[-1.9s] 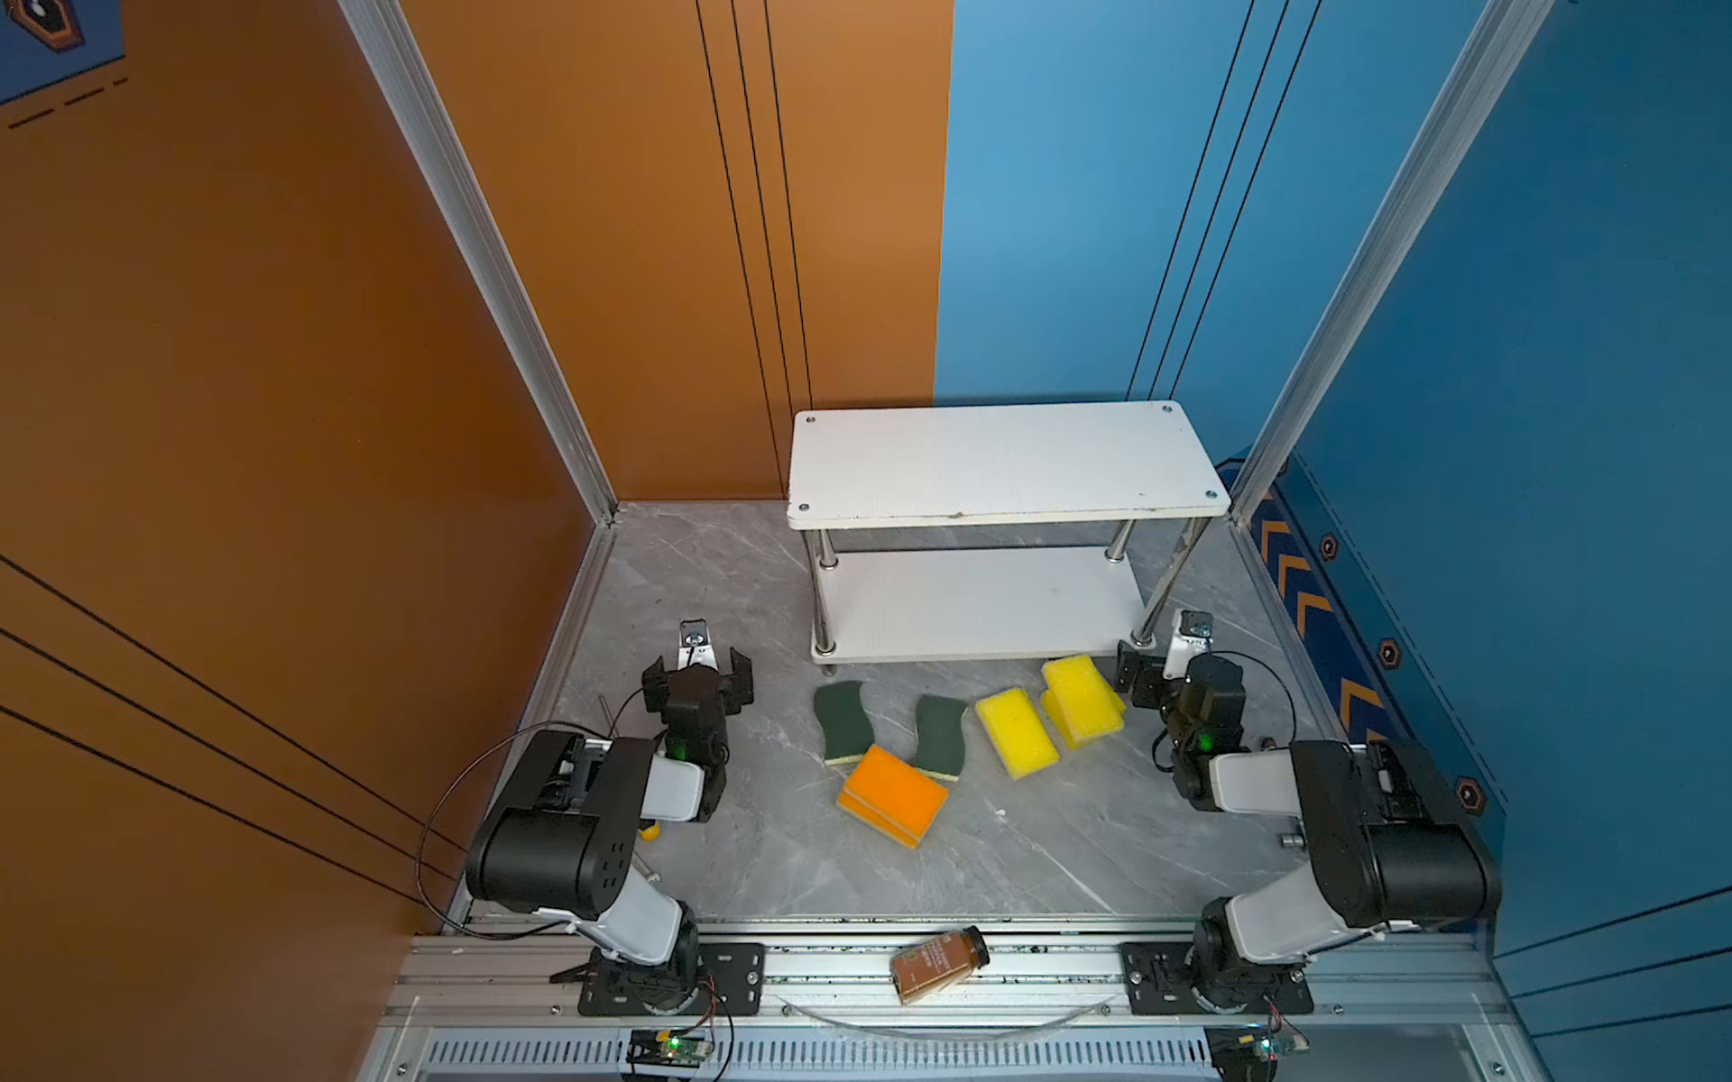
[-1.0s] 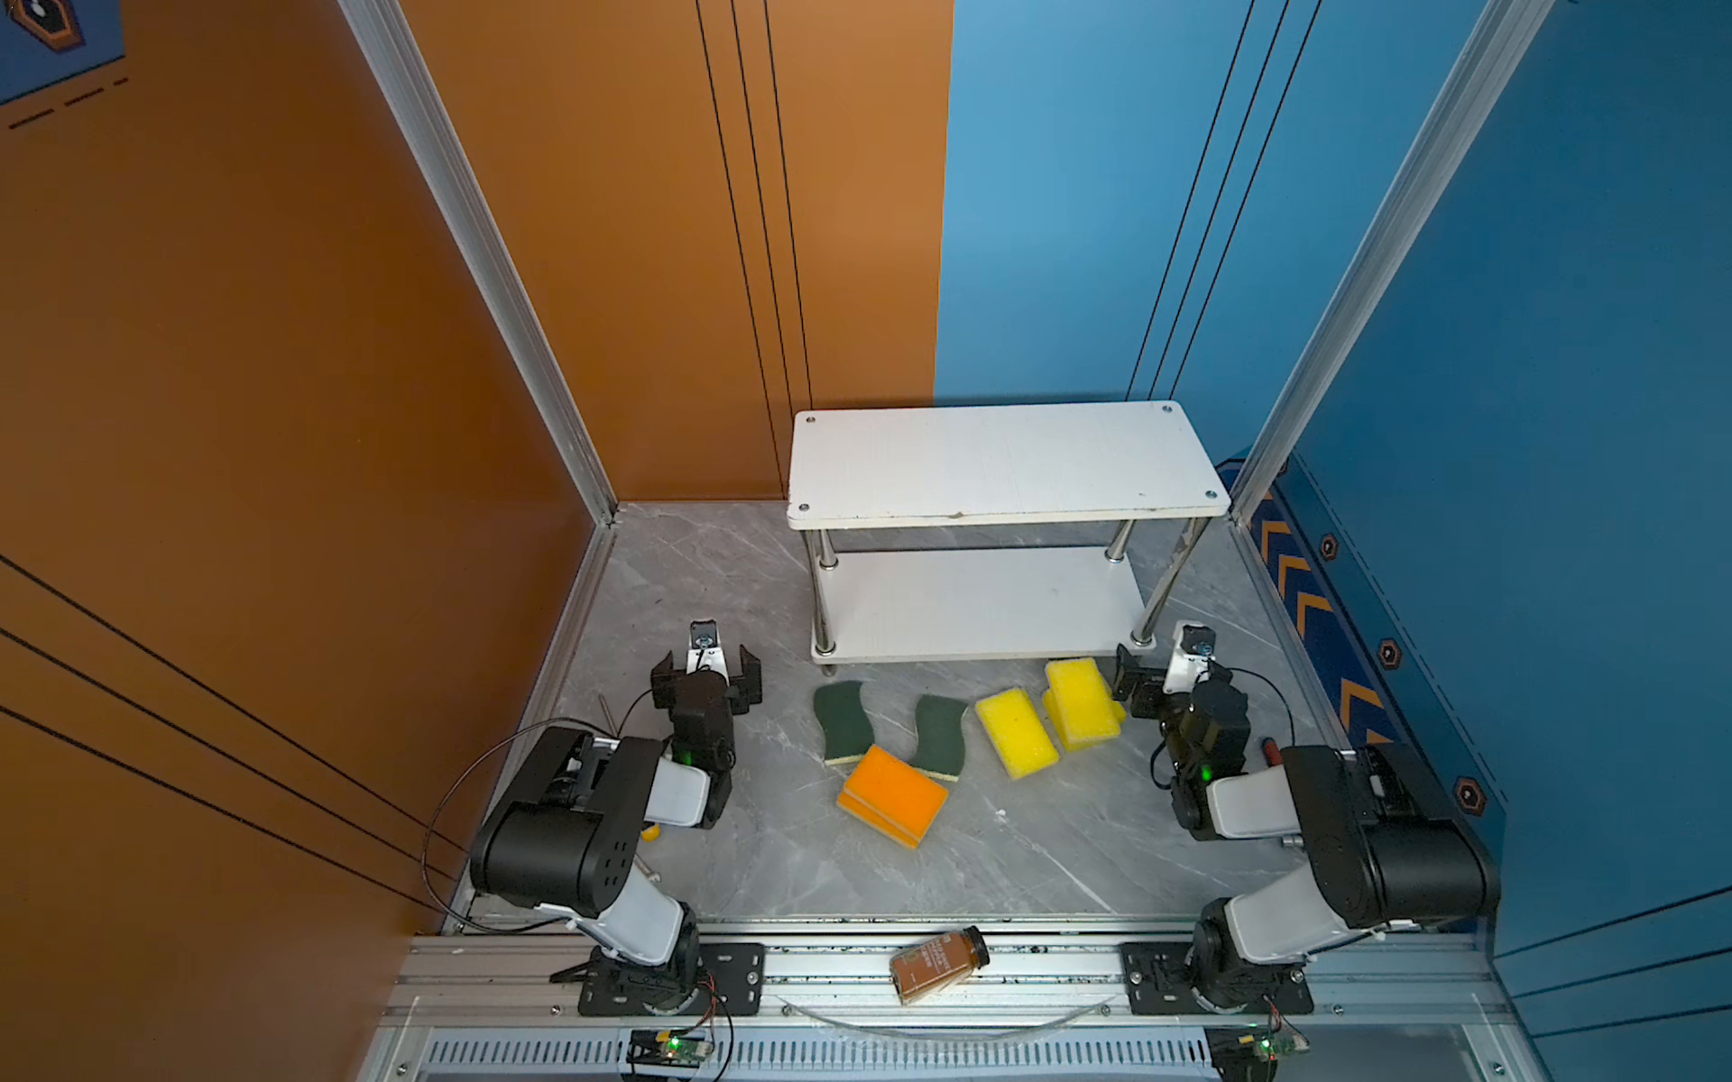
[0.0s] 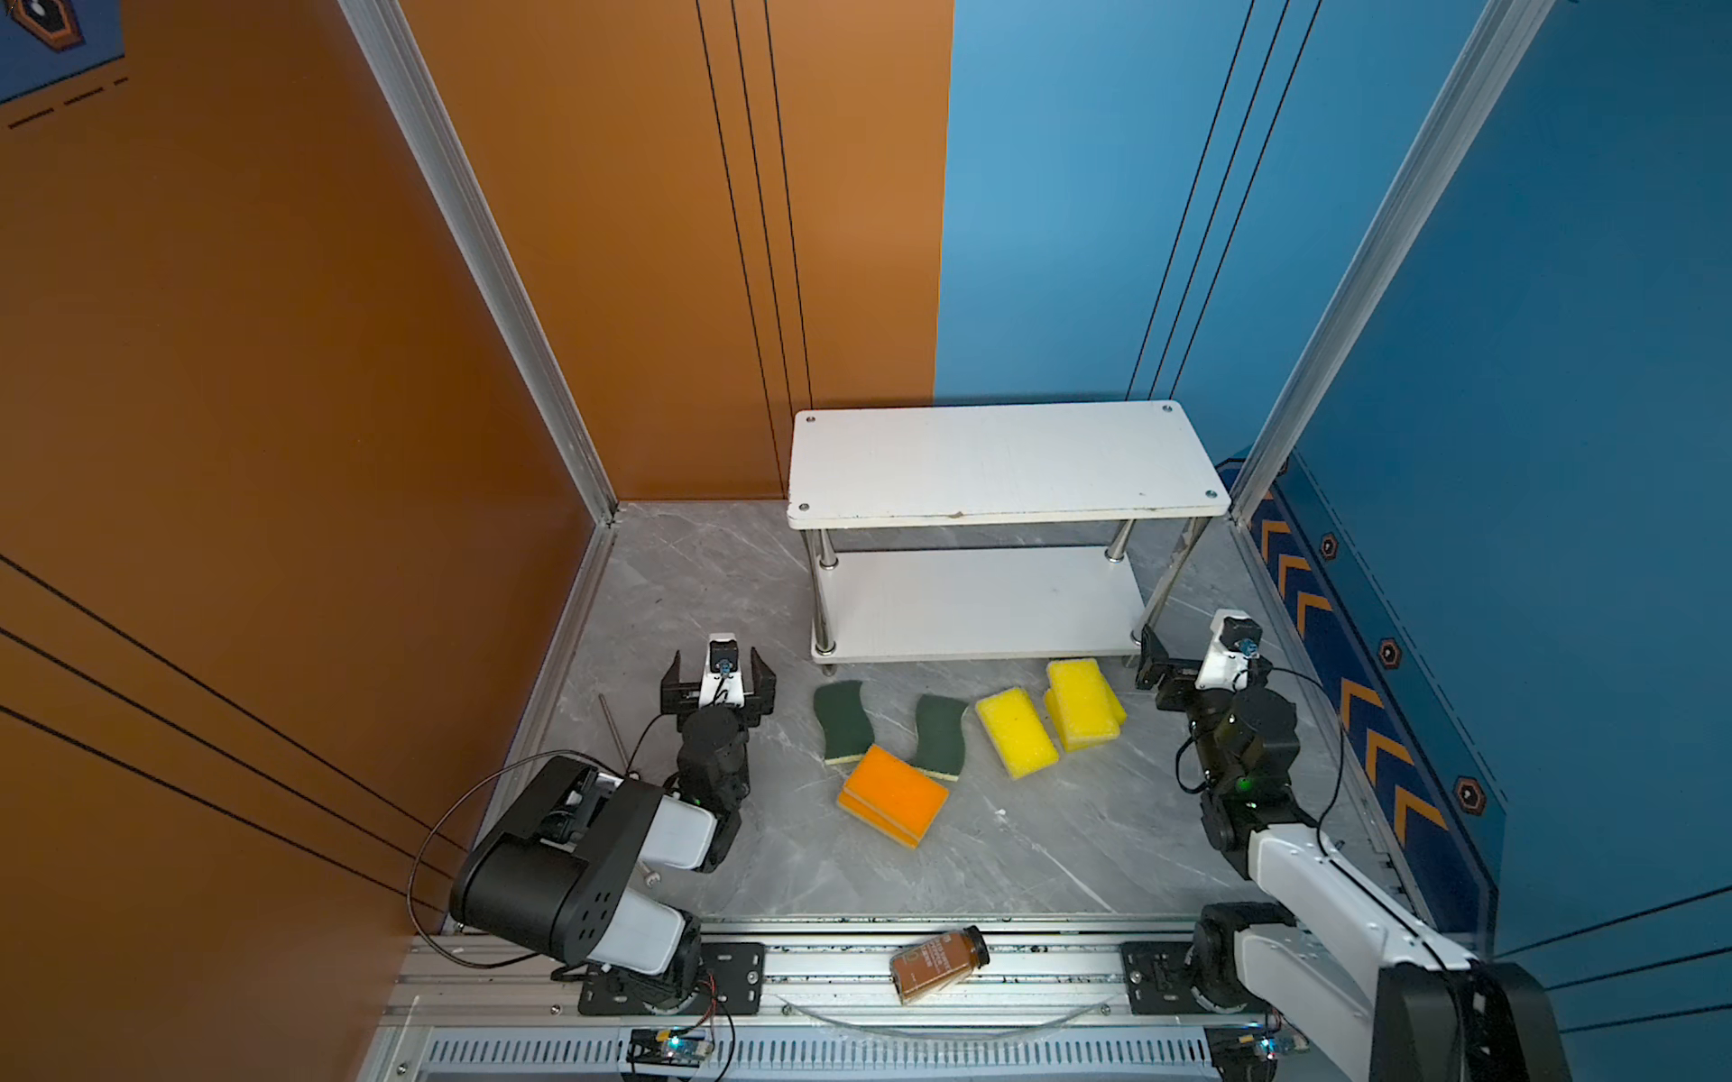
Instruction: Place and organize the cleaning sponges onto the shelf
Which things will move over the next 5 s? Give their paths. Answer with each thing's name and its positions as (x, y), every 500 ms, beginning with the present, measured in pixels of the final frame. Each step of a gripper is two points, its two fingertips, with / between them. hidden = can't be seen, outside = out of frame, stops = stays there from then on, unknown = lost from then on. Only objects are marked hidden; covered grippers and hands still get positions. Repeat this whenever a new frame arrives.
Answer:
robot's left gripper: (682, 654)/(752, 652) (710, 634)/(782, 640) (678, 649)/(758, 646) (669, 687)/(744, 671) (687, 688)/(759, 674) (684, 690)/(755, 674) (685, 692)/(754, 675) (694, 693)/(762, 677) (705, 693)/(770, 680) stops
robot's right gripper: (1148, 630)/(1222, 636) (1113, 649)/(1185, 645) (1072, 667)/(1140, 660) (1066, 691)/(1135, 693) (1055, 710)/(1123, 710) (1054, 716)/(1122, 717) (1061, 712)/(1127, 716) (1057, 711)/(1121, 714) stops

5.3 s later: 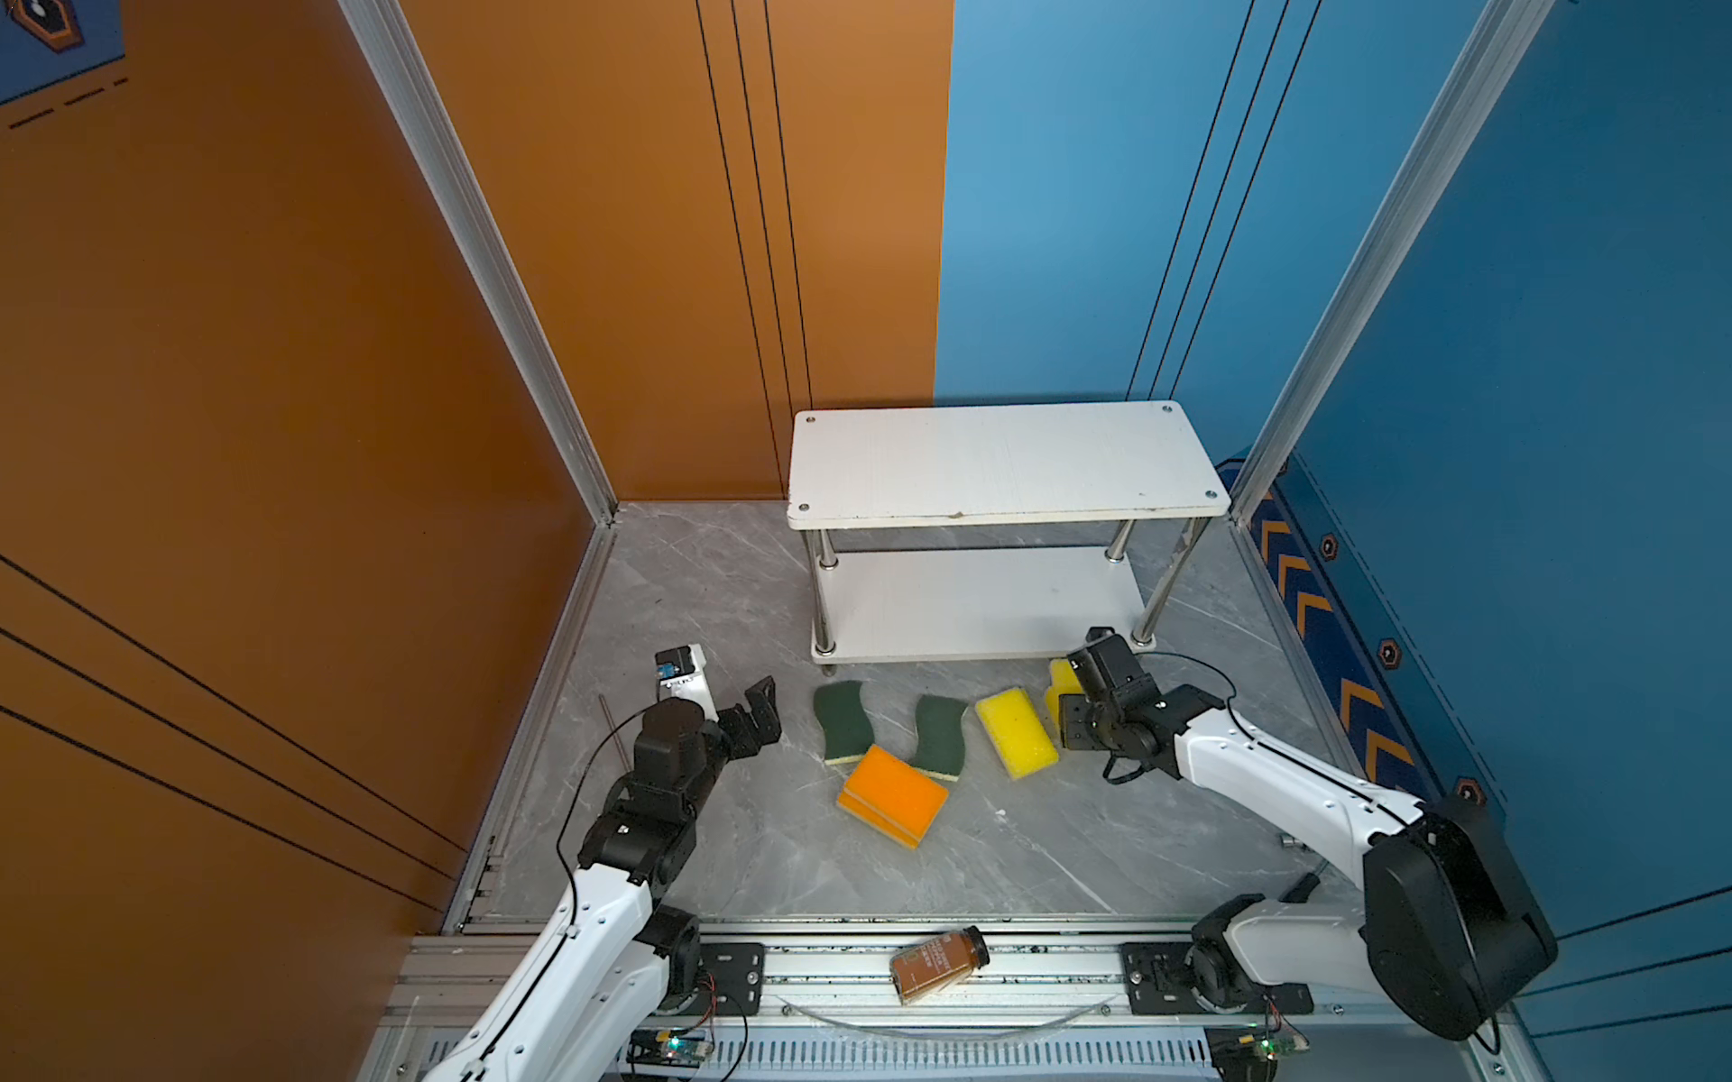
yellow sponge: (1080, 695) (1087, 681) (1096, 663) (1099, 632) (1094, 613) stops
robot's right gripper: (1065, 719)/(1108, 719) (1071, 709)/(1110, 710) (1084, 691)/(1122, 693) (1087, 657)/(1124, 659) (1081, 630)/(1117, 631) stops

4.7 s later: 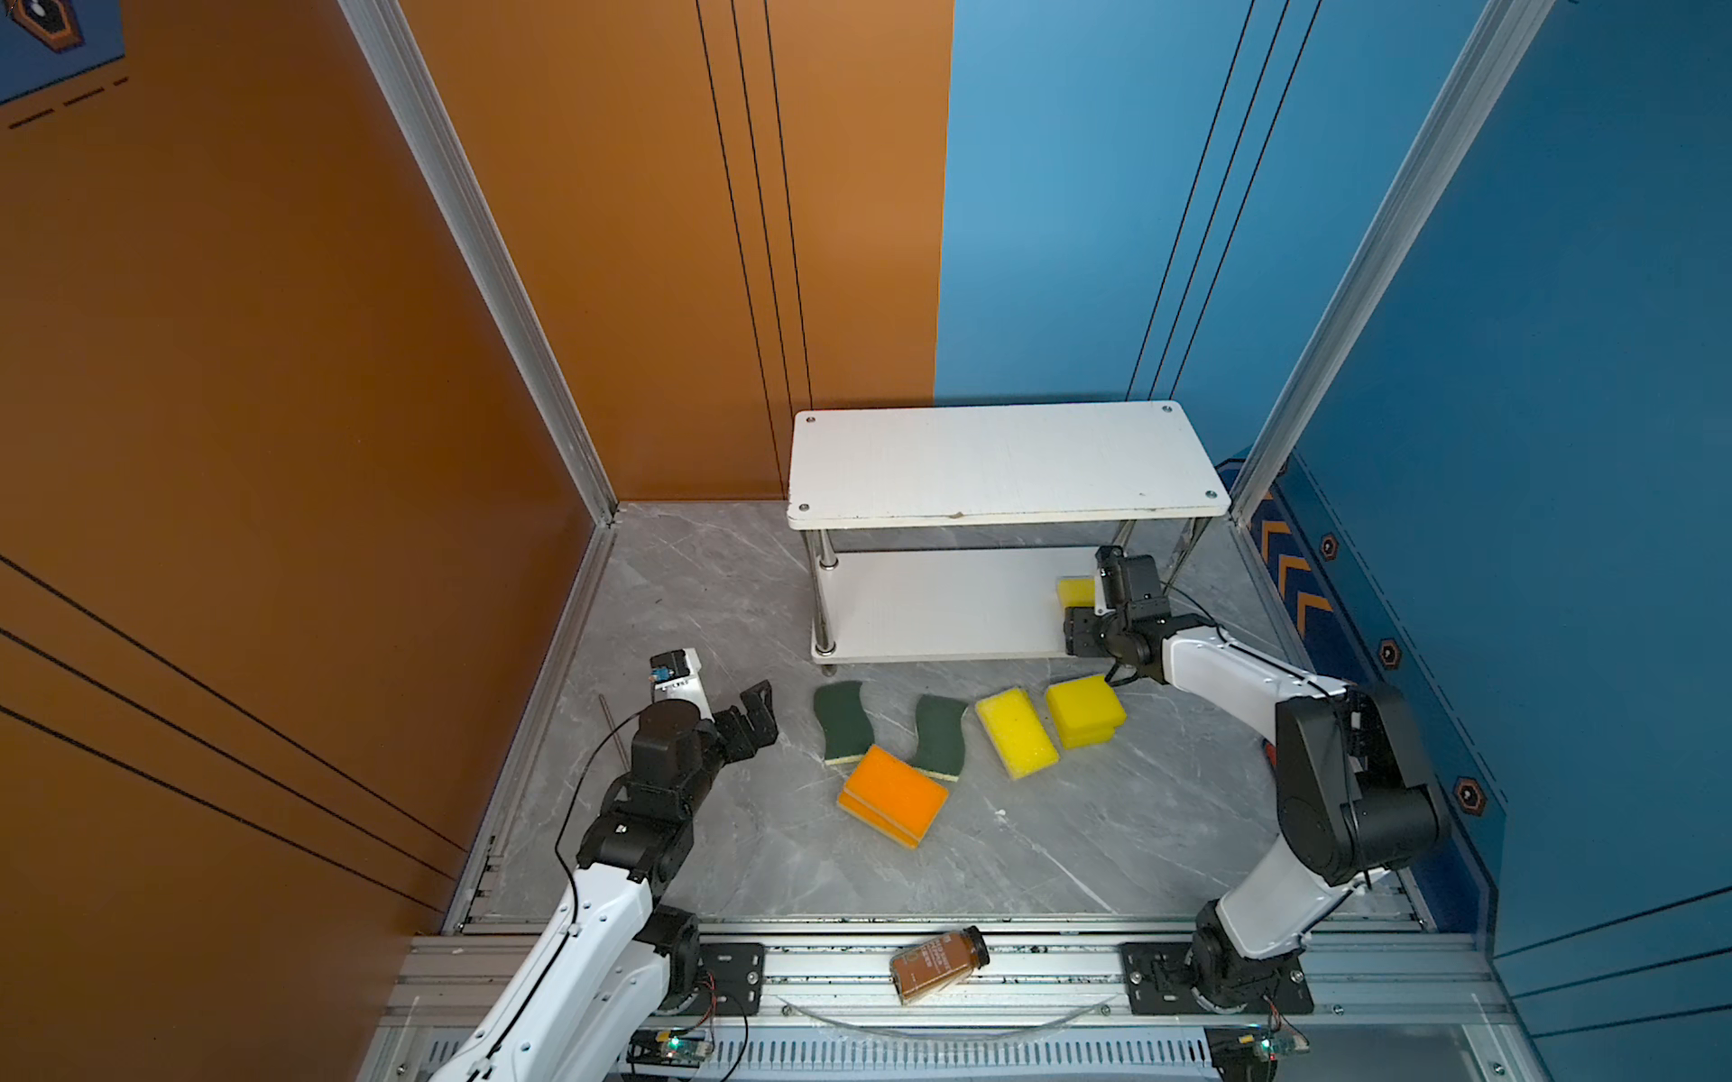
robot's right gripper: (1069, 627)/(1114, 626) (1068, 626)/(1115, 626) (1063, 627)/(1115, 626) (1064, 619)/(1122, 618) (1054, 617)/(1118, 611) (1064, 646)/(1137, 637) (996, 729)/(1061, 702) (980, 756)/(1043, 731) stops

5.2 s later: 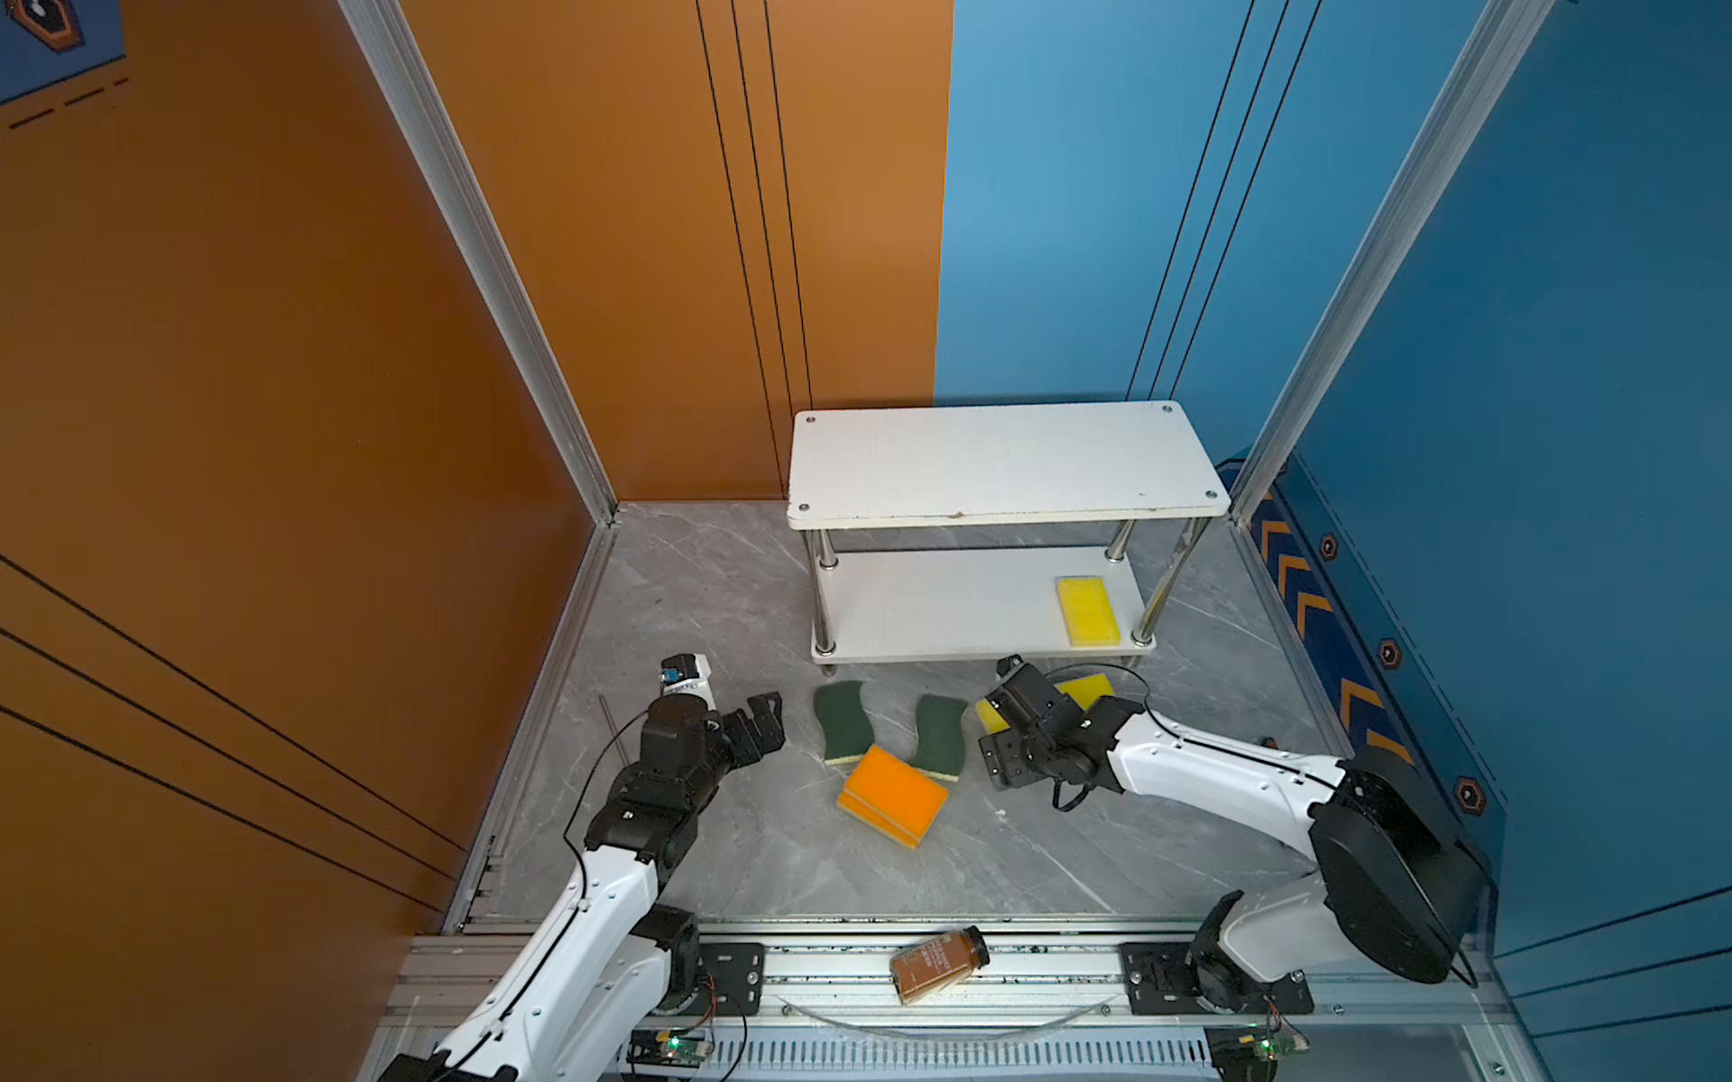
yellow sponge: (1018, 733) (1018, 733) (1009, 730) (1009, 730) (1009, 721) (1011, 700) (1015, 661) (1021, 631) (1027, 614) stops
robot's right gripper: (992, 758)/(1050, 739) (998, 758)/(1051, 740) (994, 752)/(1042, 736) (996, 750)/(1038, 735) (1000, 738)/(1040, 726) (1002, 722)/(1042, 712) (1010, 688)/(1051, 682) (1010, 641)/(1051, 640) (1017, 624)/(1057, 626) stops

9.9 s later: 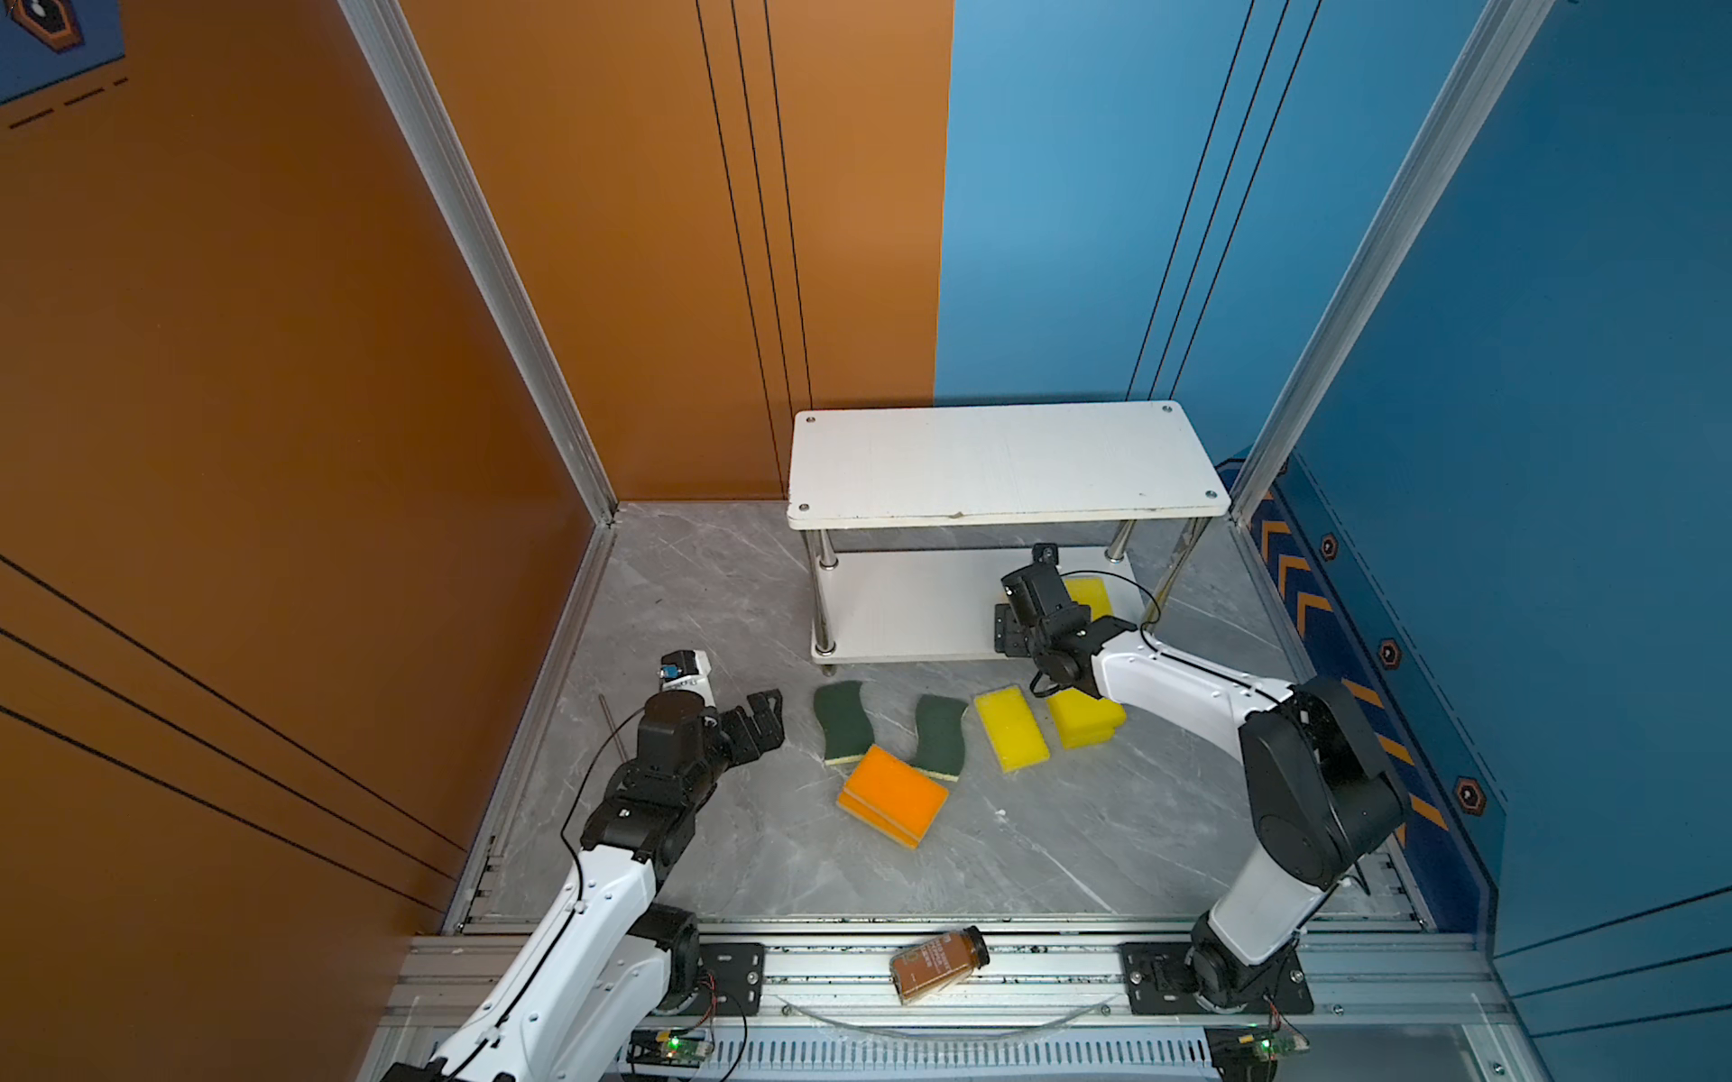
yellow sponge: (1012, 730) (1012, 730) (1012, 730) (1012, 730) (1011, 729) (1010, 728) (1006, 726) (1004, 717) (1002, 680) (994, 644) (982, 612)
robot's right gripper: (1008, 619)/(1063, 619) (1001, 661)/(1061, 652) (975, 727)/(1039, 704) (977, 748)/(1040, 728) (983, 758)/(1045, 740) (986, 767)/(1046, 749) (983, 759)/(1034, 745) (993, 750)/(1030, 742) (995, 721)/(1033, 714) (982, 669)/(1021, 666) (968, 642)/(1005, 643)

